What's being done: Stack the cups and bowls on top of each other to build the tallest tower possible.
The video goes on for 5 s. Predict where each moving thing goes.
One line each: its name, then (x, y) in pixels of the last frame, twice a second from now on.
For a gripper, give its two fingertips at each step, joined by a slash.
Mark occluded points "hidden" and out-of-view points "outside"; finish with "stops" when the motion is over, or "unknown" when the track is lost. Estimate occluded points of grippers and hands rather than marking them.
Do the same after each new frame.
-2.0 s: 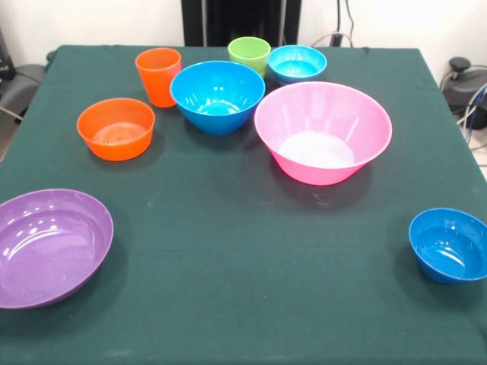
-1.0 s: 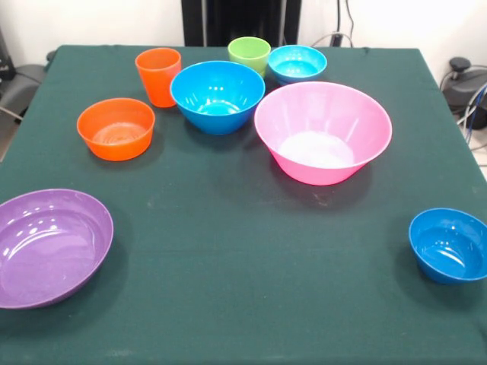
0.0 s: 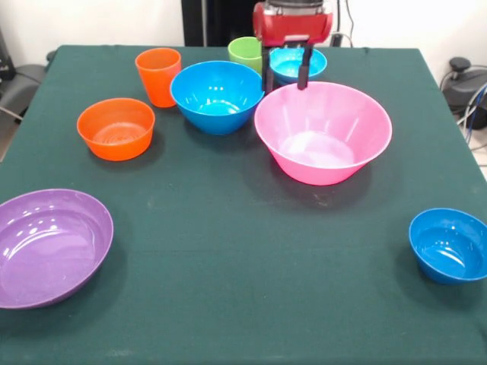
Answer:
gripper: (302, 87)/(276, 89) (283, 99)/(258, 101) (276, 100)/(250, 103) (297, 101)/(273, 104) (294, 119)/(268, 123) (297, 148)/(270, 153) (332, 170)/(304, 177) (350, 178)/(335, 182) (354, 177)/(354, 177) (338, 175)/(334, 176) (345, 162)/(313, 171)

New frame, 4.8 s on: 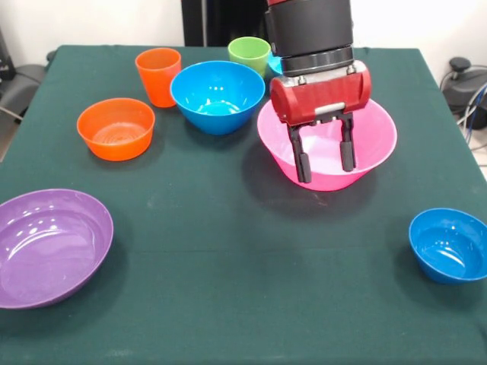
gripper: (349, 170)/(316, 179) (336, 136)/(303, 144) (286, 70)/(250, 77) (273, 32)/(240, 38) (290, 22)/(260, 26) (291, 68)/(265, 73) (296, 98)/(274, 105) (293, 98)/(270, 104) (261, 95)/(235, 97) (207, 86)/(181, 79) (167, 65)/(141, 55)

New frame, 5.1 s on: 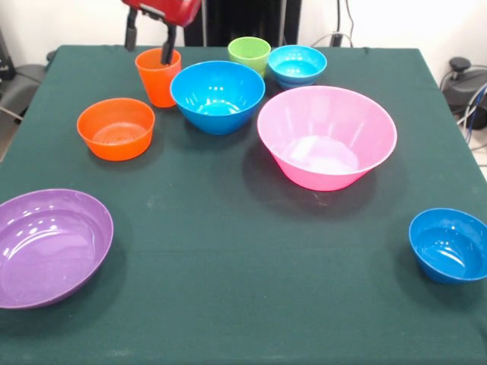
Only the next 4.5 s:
gripper: (160, 61)/(134, 50) (144, 67)/(114, 56) (161, 70)/(128, 58) (196, 56)/(162, 43) (147, 78)/(111, 67) (154, 57)/(125, 51) (273, 18)/(243, 20) (315, 73)/(287, 77) (312, 108)/(285, 113) (285, 112)/(258, 116)

